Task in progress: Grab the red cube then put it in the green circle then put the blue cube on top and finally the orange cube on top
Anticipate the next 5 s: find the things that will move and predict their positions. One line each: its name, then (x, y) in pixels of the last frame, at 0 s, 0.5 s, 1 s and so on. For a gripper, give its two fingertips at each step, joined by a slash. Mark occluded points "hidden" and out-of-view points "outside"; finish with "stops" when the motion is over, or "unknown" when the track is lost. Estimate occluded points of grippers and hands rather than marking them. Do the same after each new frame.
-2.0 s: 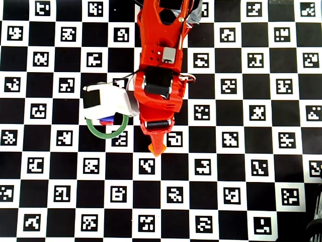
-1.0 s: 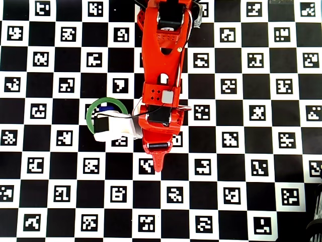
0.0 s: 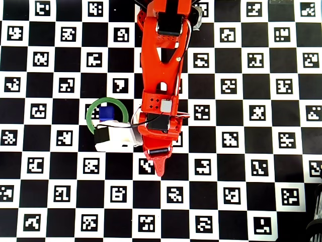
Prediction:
red robot gripper: (156, 141)/(160, 175) (156, 144)/(163, 179) (155, 144)/(169, 178) (153, 143)/(175, 175) (153, 143)/(171, 167) (153, 143)/(160, 153) (152, 140)/(158, 151) (137, 133)/(140, 145) (101, 114)/(100, 126) (98, 106)/(97, 120) (101, 107)/(100, 120)

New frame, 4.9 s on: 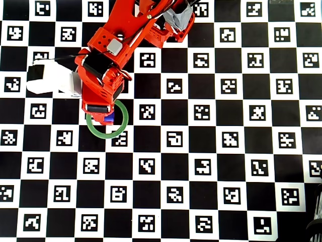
red robot gripper: (100, 107)/(99, 120) (103, 107)/(102, 120) (107, 108)/(106, 121) (106, 108)/(106, 121) (106, 107)/(106, 120) (106, 107)/(106, 120) (106, 107)/(106, 120) (106, 107)/(106, 120) (106, 107)/(106, 122) (106, 107)/(105, 128) (106, 107)/(105, 139)

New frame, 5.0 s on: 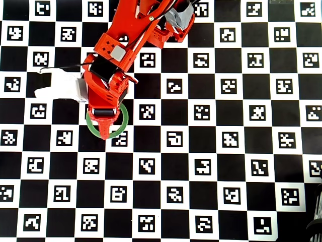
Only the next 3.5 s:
red robot gripper: (106, 107)/(105, 139) (107, 97)/(106, 131) (124, 92)/(121, 108) (153, 98)/(158, 101) (165, 97)/(170, 97) (162, 89)/(166, 89) (160, 87)/(164, 87) (158, 87)/(162, 86)

